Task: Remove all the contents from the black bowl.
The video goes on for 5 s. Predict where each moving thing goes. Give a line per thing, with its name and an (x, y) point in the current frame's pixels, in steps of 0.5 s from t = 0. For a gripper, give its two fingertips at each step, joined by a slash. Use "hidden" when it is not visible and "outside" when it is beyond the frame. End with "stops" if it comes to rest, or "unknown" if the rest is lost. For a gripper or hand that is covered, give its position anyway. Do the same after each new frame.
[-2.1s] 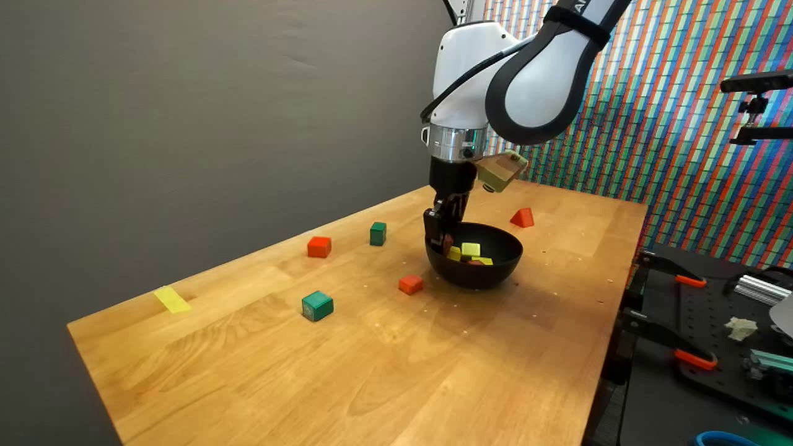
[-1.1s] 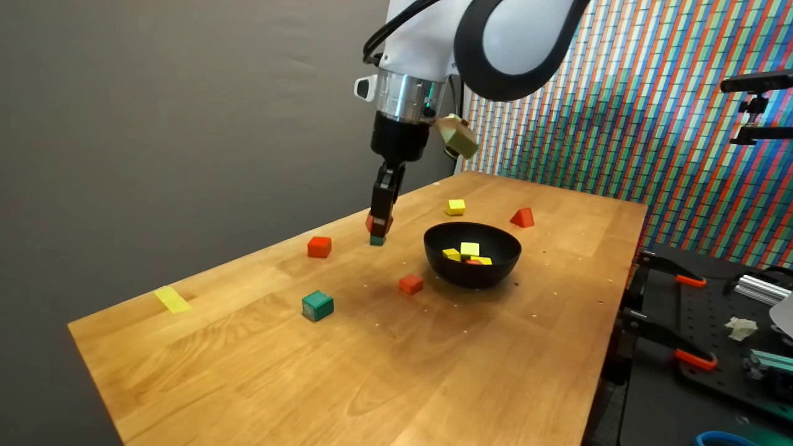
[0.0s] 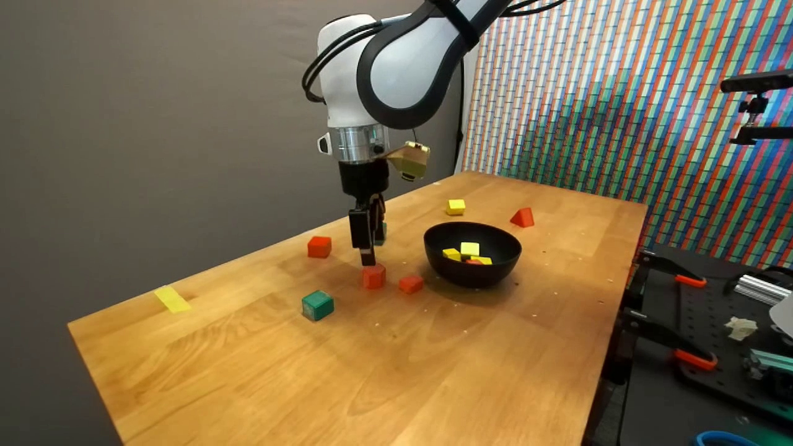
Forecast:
pale yellow cube: (470, 251) (470, 251) (470, 251) (470, 251) (470, 251) (470, 251) (458, 249) (454, 249) (453, 249) (468, 241) (494, 227)
red trapezoid block: (475, 265) (475, 265) (475, 265) (475, 265) (475, 265) (475, 265) (465, 262) (460, 262) stops
small yellow block: (452, 255) (452, 255) (452, 255) (452, 255) (452, 255) (450, 257) hidden (434, 255) stops
black bowl: (473, 255) (473, 255) (473, 255) (473, 255) (473, 255) (473, 255) (462, 253) stops
gripper: (378, 240)/(370, 264) (424, 209)/(403, 230) (468, 200)/(445, 220) (476, 220)/(464, 245) (480, 228)/(470, 255) (469, 227)/(460, 258) (455, 230)/(447, 264) (452, 240)/(441, 271) (453, 249)/(448, 263) (449, 234)/(442, 245) (496, 225)/(487, 233)

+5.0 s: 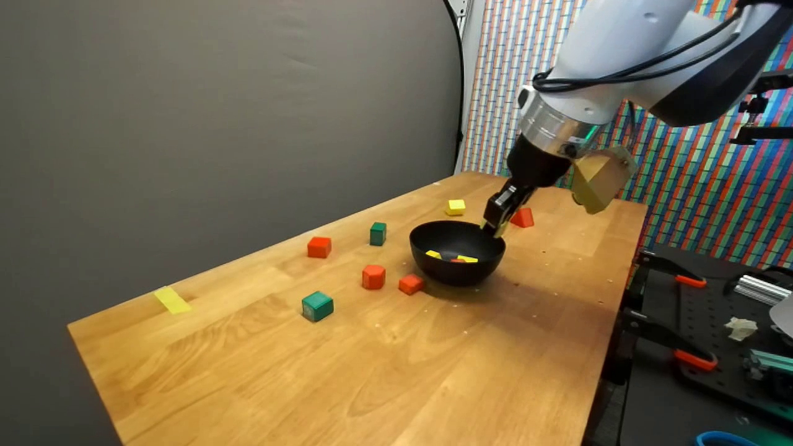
pale yellow cube: (494, 227) (527, 214) (553, 251) (548, 256) (540, 259) stops
gripper: (496, 225)/(487, 233) (527, 214)/(515, 217) (555, 250)/(544, 253) (552, 271)/(530, 279) (530, 241)/(497, 248) (517, 182)/(480, 189) (516, 172)/(482, 182) (480, 179)/(457, 189) (470, 189)/(453, 202) (460, 177)/(448, 193) (456, 207)/(439, 229)

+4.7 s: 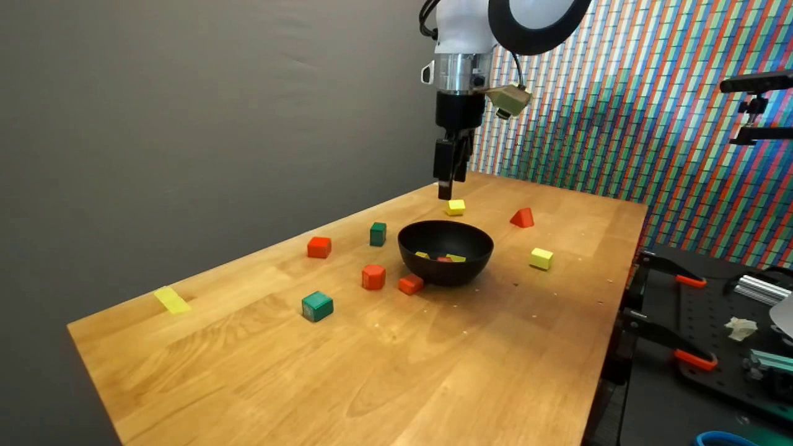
red trapezoid block: (444, 261) (444, 261) (444, 261) (444, 261) (446, 261) (440, 261) (432, 260) stops
gripper: (458, 182)/(445, 199) (457, 220)/(440, 244) (442, 233)/(425, 254) (446, 238)/(433, 259) (451, 245)/(442, 268) (471, 252)/(467, 275) (456, 262)/(454, 269) (441, 262)/(441, 264) (446, 246)/(442, 260) (453, 244)/(449, 267) (456, 252)/(453, 274)

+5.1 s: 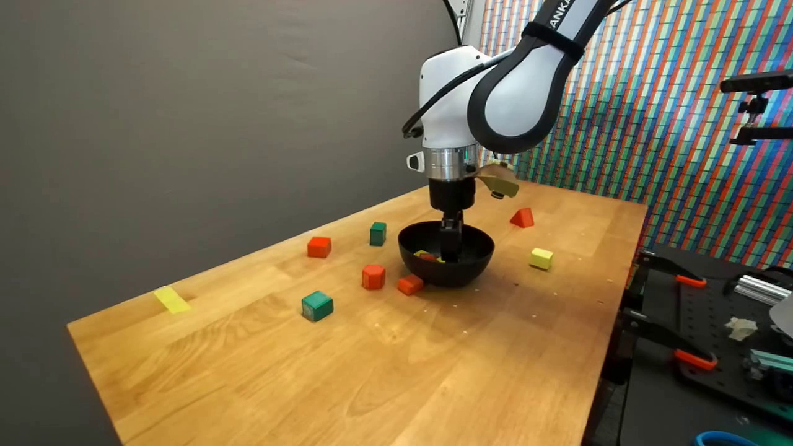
yellow rectangular block: (449, 263) (447, 261) (440, 228) (436, 255) (433, 291) (428, 322) (418, 326) stops
gripper: (455, 255)/(452, 276) (446, 264)/(446, 273) (440, 226)/(438, 236) (421, 207)/(422, 219) (430, 274)/(436, 288) (424, 287)/(436, 310) (417, 215)/(423, 248) (433, 209)/(444, 240) (434, 239)/(450, 266) (425, 251)/(444, 274) (420, 255)/(437, 273)

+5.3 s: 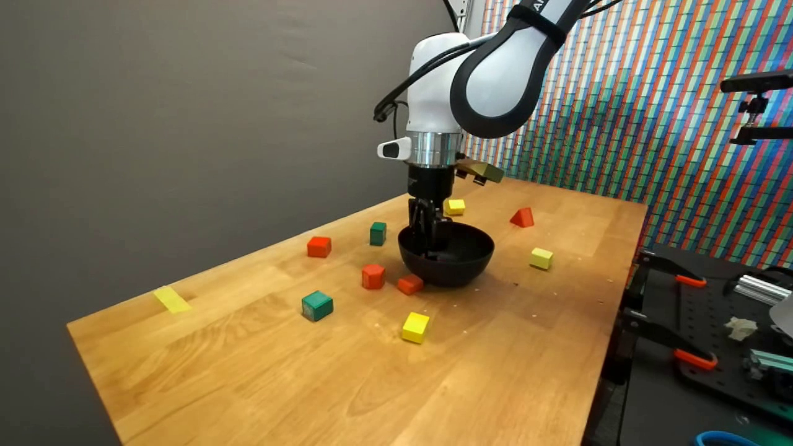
red trapezoid block: (429, 260) (442, 253) (471, 238) (509, 280) (497, 312) stops
gripper: (419, 256)/(430, 268) (426, 245)/(432, 255) (463, 224)/(464, 236) (504, 262)/(501, 279) (498, 286)/(487, 323) (476, 243)/(466, 282) (467, 231)/(458, 262) (454, 210)/(448, 232) (428, 213)/(428, 234) (429, 226)/(434, 251) (430, 248)/(436, 276)

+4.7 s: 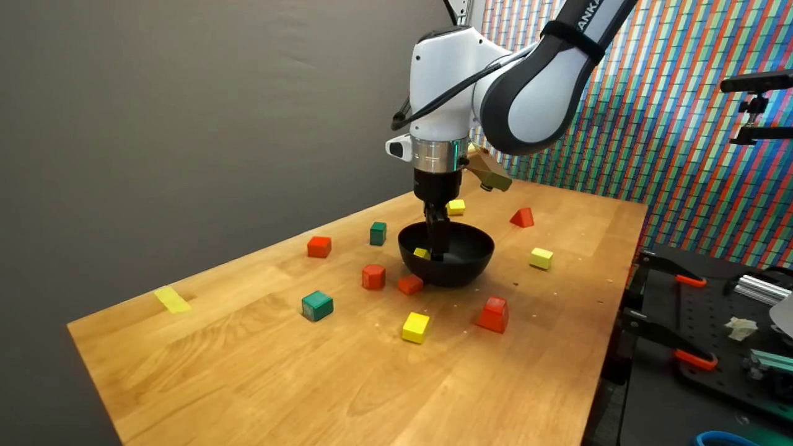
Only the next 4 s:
small yellow block: (421, 255) (421, 255) (421, 254) (418, 254) (413, 244) (446, 176) (467, 196) (461, 219) hidden
gripper: (430, 235)/(436, 263) (430, 253)/(436, 281) (429, 258)/(431, 280) (422, 261)/(423, 272) (420, 246)/(418, 256) (455, 176)/(449, 183) (482, 192)/(473, 198) (464, 229)/(447, 235) (462, 195)/(429, 205)

